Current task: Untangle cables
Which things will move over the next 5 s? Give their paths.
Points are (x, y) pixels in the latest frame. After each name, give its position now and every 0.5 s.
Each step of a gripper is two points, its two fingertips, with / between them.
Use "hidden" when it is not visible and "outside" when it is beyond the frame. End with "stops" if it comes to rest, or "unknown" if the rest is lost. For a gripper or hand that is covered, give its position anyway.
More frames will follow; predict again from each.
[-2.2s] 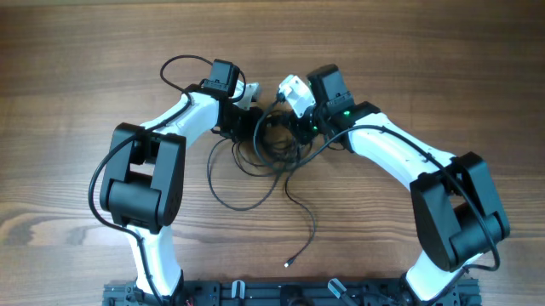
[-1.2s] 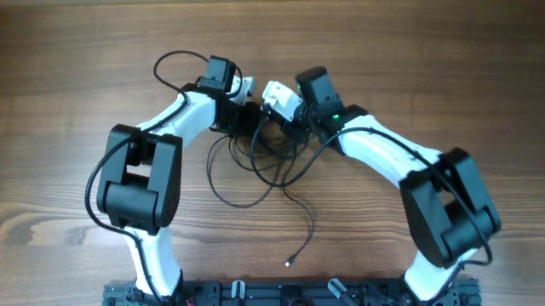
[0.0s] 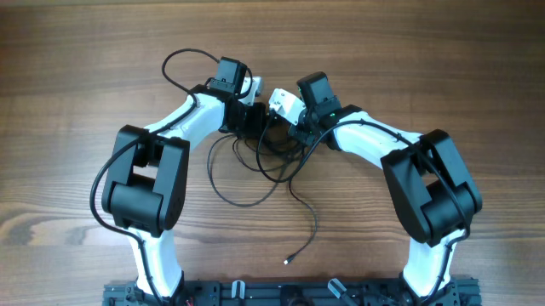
thin black cable: (285, 174) (285, 174) (286, 172) (287, 169) (284, 166) (277, 161) (275, 164) (273, 163) (270, 160) stops
black USB cable: (254, 157) (254, 157) (255, 154) (255, 150) (253, 141) (251, 122) (252, 128) (249, 120) (244, 109) (234, 104) (223, 102)
black USB cable: (268, 146) (268, 146) (269, 141) (270, 135) (266, 127) (258, 121) (259, 125) (257, 126) (254, 127) (252, 128) (250, 129)
robot's left gripper: (262, 125)/(266, 125) (258, 121)/(262, 121) (258, 121)/(258, 121) (256, 120)/(256, 120) (252, 85)/(253, 85) (221, 83)/(226, 82) (215, 109)/(243, 102) (230, 127)/(230, 127) (202, 49)/(202, 49) (218, 61)/(218, 61) (156, 44)/(156, 44)
robot's right gripper: (290, 120)/(290, 119) (274, 114)/(274, 114) (284, 128)/(284, 128) (318, 108)/(320, 108) (311, 117)/(342, 122) (289, 111)/(295, 109) (288, 110)/(294, 108) (296, 110)/(297, 110) (290, 103)/(294, 104) (275, 106)/(289, 107) (230, 139)/(249, 125)

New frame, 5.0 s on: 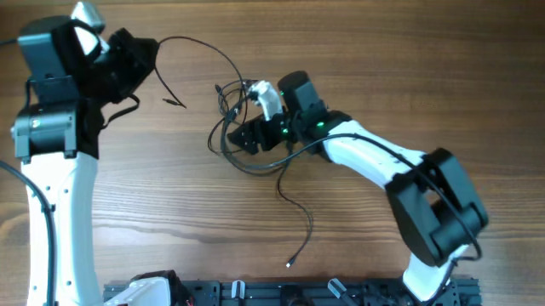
thin black cable: (268, 162) (267, 162) (266, 162) (266, 162) (266, 162) (266, 162) (265, 162) (276, 141) (295, 108) (321, 83) (382, 90)
black USB cable: (223, 102) (208, 88) (204, 85) (203, 85) (203, 85) (204, 85) (209, 85) (228, 97) (254, 116) (275, 132) (278, 133)
black USB cable: (250, 129) (248, 129) (248, 129) (248, 129) (248, 129) (248, 129) (248, 129) (254, 129) (263, 128) (271, 128) (272, 128)
robot's left gripper: (156, 44)/(156, 44) (120, 8)/(120, 8) (111, 6)/(111, 6) (111, 8)/(111, 8) (111, 8)/(111, 8) (111, 8)/(111, 8) (104, 12)/(104, 12) (143, 59)/(143, 59) (191, 101)/(218, 78) (215, 120)/(247, 106) (213, 124)/(248, 111)
robot's right gripper: (230, 139)/(249, 125) (216, 136)/(236, 115) (216, 149)/(237, 129) (204, 154)/(220, 134) (203, 146)/(216, 131) (201, 140)/(211, 129) (210, 133)/(210, 133) (243, 107)/(243, 107) (255, 64)/(255, 64) outside (397, 34)/(397, 34)

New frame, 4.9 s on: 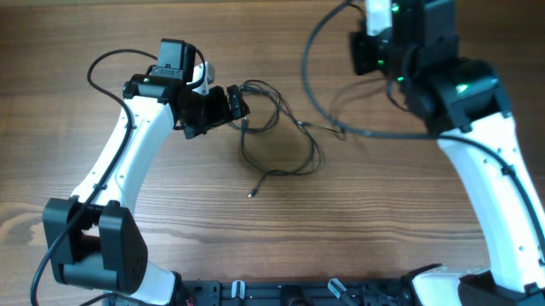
thin black cable: (362, 94) (460, 76) (460, 70) (456, 66) (436, 97) (433, 115) (431, 132) (430, 136) (430, 136) (430, 136) (425, 131)
robot's right gripper: (366, 26)/(366, 26) outside (494, 9)/(493, 10) outside (466, 98)/(466, 98) (440, 127)/(440, 128) (453, 135)/(453, 135) (420, 103)/(449, 116) (401, 113)/(431, 108) (449, 117)/(467, 127) (436, 136)/(437, 136)

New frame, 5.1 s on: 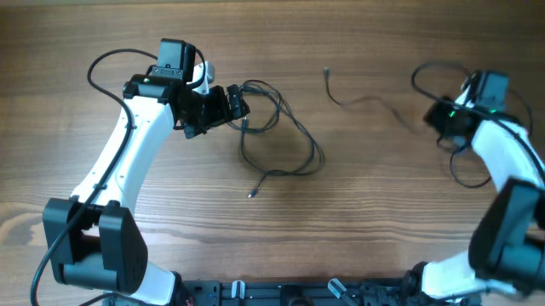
thin black cable: (424, 129) (462, 58) (445, 72) (454, 96) (451, 94) (451, 94) (456, 94) (479, 89) (499, 86) stops
robot's right gripper: (434, 113)/(434, 113) outside (522, 71)/(522, 72) (501, 104)/(520, 136) (441, 72)/(474, 79) (396, 104)/(396, 104) (400, 107)/(400, 107) (462, 98)/(465, 99) (461, 95)/(481, 104) (507, 49)/(535, 64) outside

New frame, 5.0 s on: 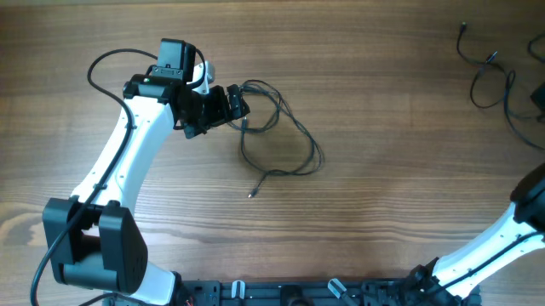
thin black cable: (501, 88) (497, 100) (494, 111) (491, 118) (487, 119) (494, 123) (497, 127) (500, 130) stops
robot's right gripper: outside (520, 128)/(520, 128) (497, 139)/(497, 139) (486, 82)/(486, 83) (483, 123)/(485, 125) (455, 101)/(463, 109) (409, 90)/(419, 102) (319, 113)/(336, 117) (280, 122)/(299, 119) (276, 103)/(296, 98) (281, 104)/(292, 102)

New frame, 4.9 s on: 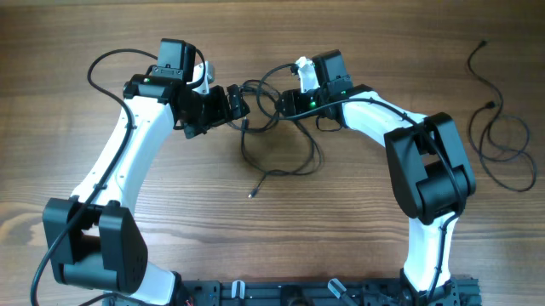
black USB cable: (278, 133) (278, 133) (276, 132) (276, 132) (276, 132) (276, 132) (270, 135) (267, 92) (266, 68) (274, 55) (285, 38)
black USB cable: (272, 128) (272, 128) (272, 128) (272, 128) (272, 128) (271, 128) (265, 130) (263, 102) (257, 98) (281, 95) (260, 122)
robot's left gripper: (213, 124)/(248, 110) (213, 124)/(248, 110) (213, 124)/(248, 110) (213, 124)/(248, 110) (214, 107)/(249, 94) (188, 126)/(224, 110) (165, 128)/(198, 106) stops
robot's right gripper: (277, 106)/(293, 102) (283, 103)/(292, 101) (296, 96)/(302, 96) (290, 95)/(303, 95) (285, 104)/(293, 102) (284, 103)/(289, 101) (278, 109)/(278, 109) (272, 51)/(272, 50) (272, 20)/(272, 20) outside outside

